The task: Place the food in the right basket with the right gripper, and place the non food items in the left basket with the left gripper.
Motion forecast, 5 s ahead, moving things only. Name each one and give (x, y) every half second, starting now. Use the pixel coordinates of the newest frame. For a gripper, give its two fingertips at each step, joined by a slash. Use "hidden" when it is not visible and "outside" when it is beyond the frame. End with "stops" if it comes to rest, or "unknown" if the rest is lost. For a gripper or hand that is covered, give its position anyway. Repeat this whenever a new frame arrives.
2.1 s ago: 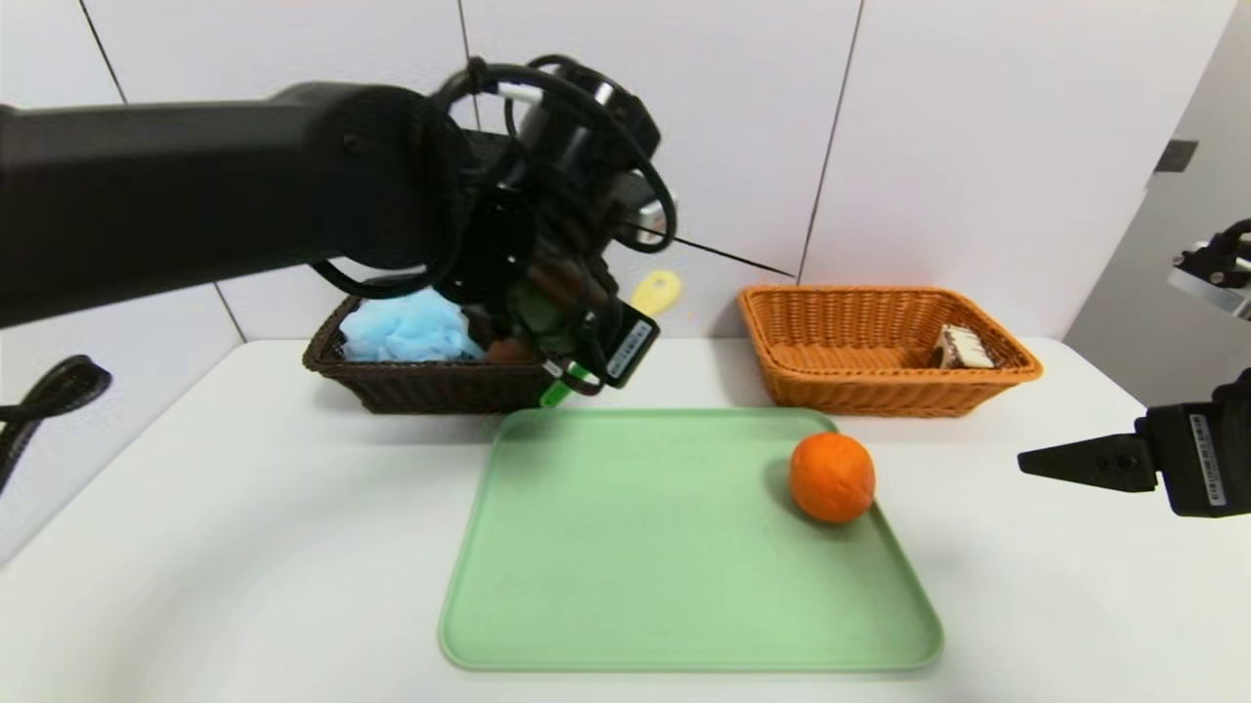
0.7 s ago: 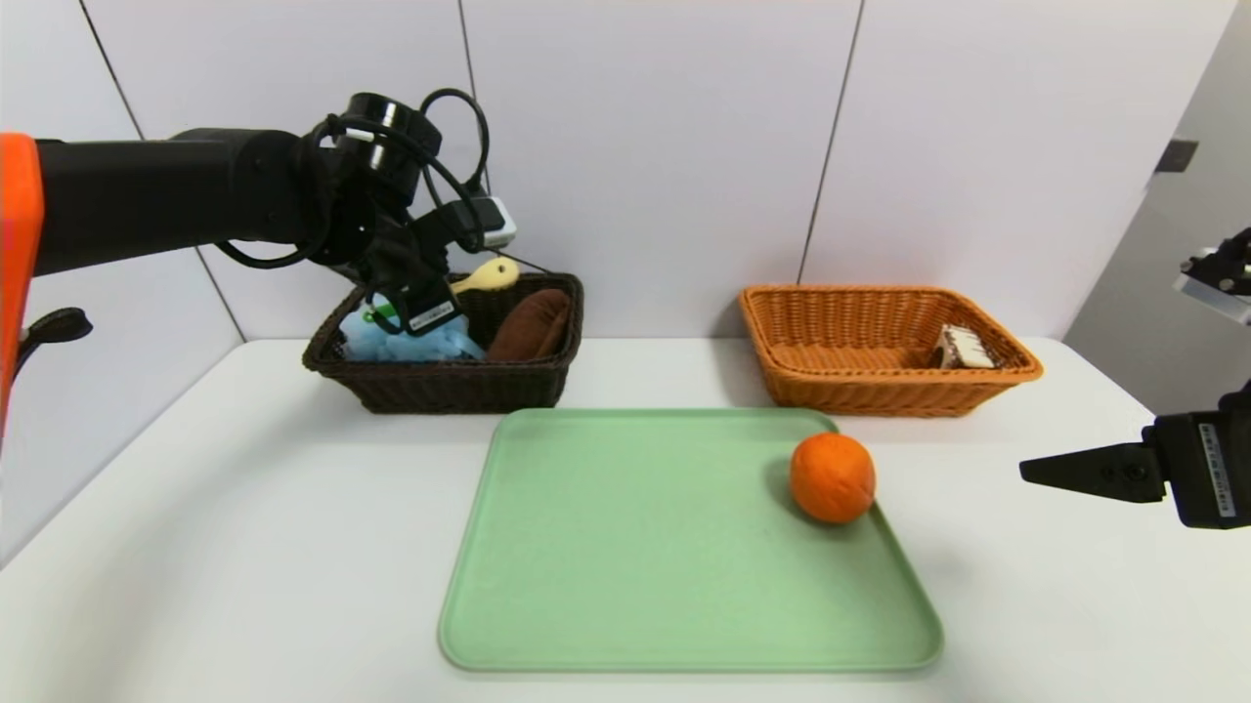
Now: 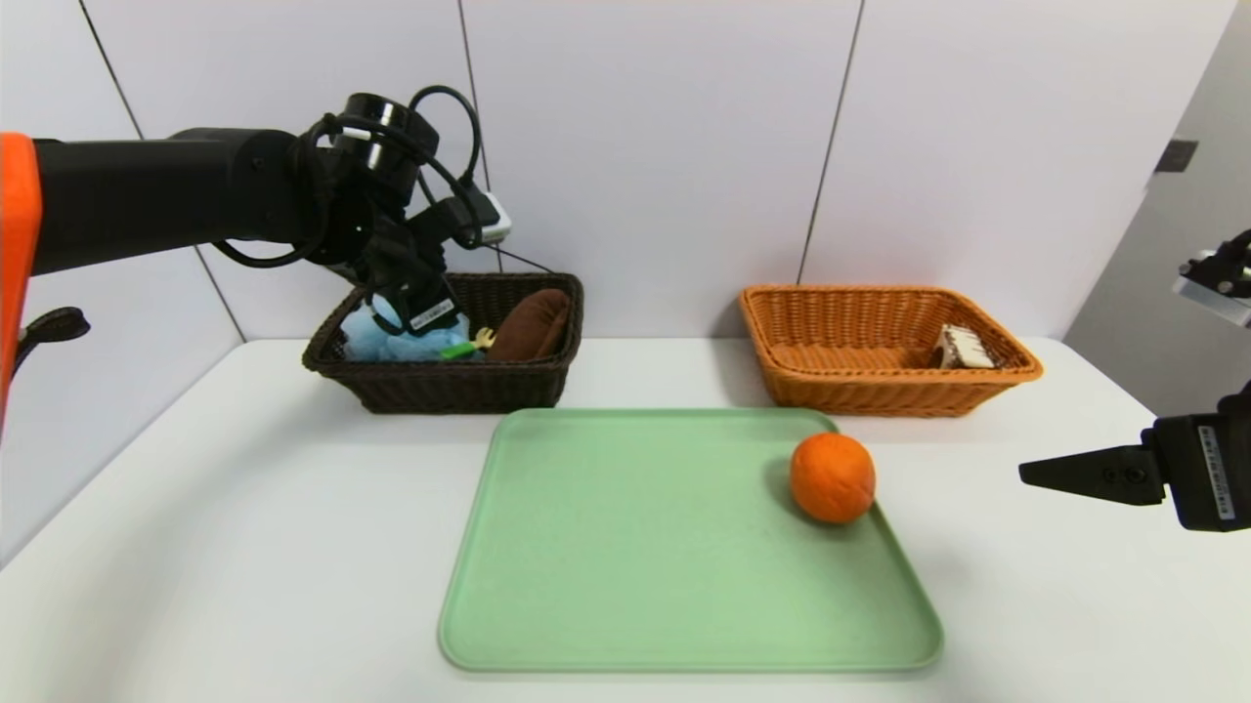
orange fruit: (831, 478) (831, 478) (831, 478) (831, 478) (830, 477) (830, 475) (831, 460) (845, 361) (858, 279) (853, 308) (844, 344)
robot's left gripper: (426, 270)/(456, 317) (437, 247)/(505, 289) (472, 321)/(571, 347) (455, 390)/(561, 431) (450, 391)/(557, 434) (450, 390)/(558, 432) (450, 390)/(558, 433) (448, 389)/(556, 432) (437, 381)/(547, 423) stops
robot's right gripper: (1033, 487)/(1143, 474) (1022, 494)/(1128, 475) (934, 482)/(1030, 456) (852, 471)/(942, 447) (798, 476)/(881, 452) (790, 495)/(858, 474) (797, 479)/(850, 463) (803, 349)/(858, 336) (832, 287)/(887, 278) (829, 315)/(879, 309) (821, 343)/(877, 335)

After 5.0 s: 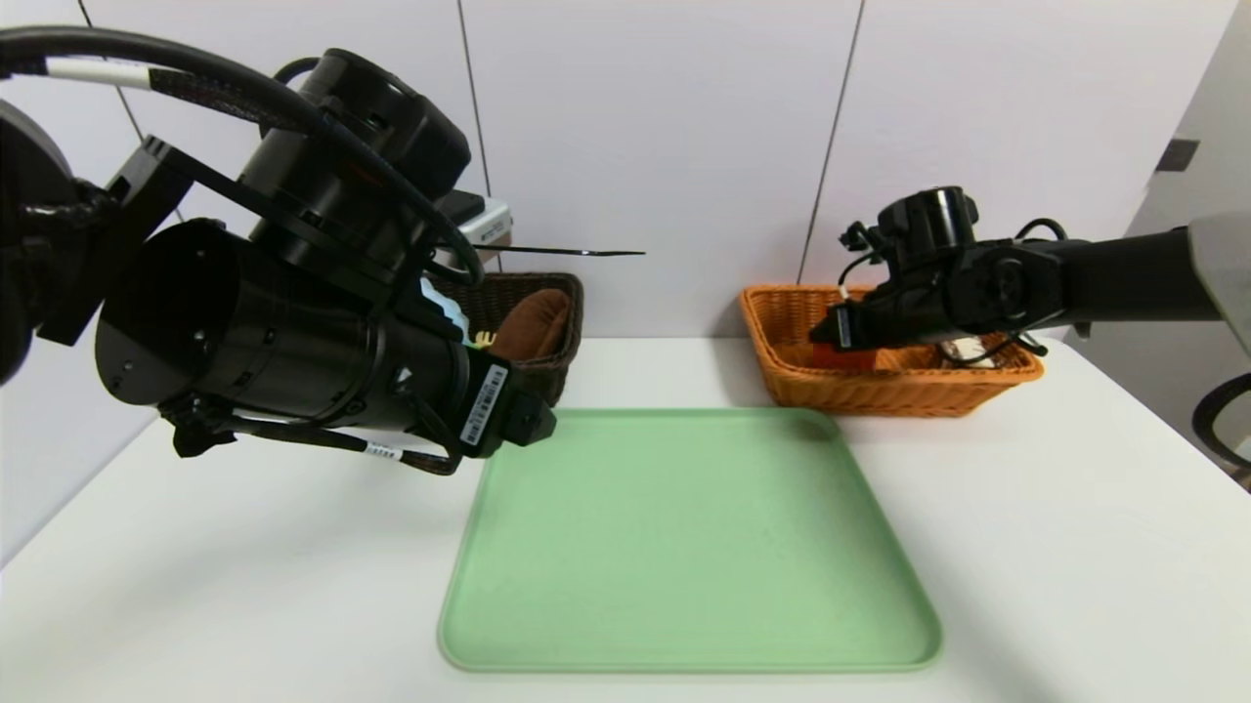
robot's left gripper: (437, 375)/(547, 416) (437, 371)/(548, 411) (359, 319)/(479, 345) (125, 362)/(277, 380) outside/(122, 507) outside/(3, 630) outside outside outside outside outside
robot's right gripper: (821, 343)/(877, 335) (818, 334)/(885, 325) (856, 283)/(938, 273) (995, 318)/(1106, 298) (1229, 472)/outside outside outside outside outside outside outside

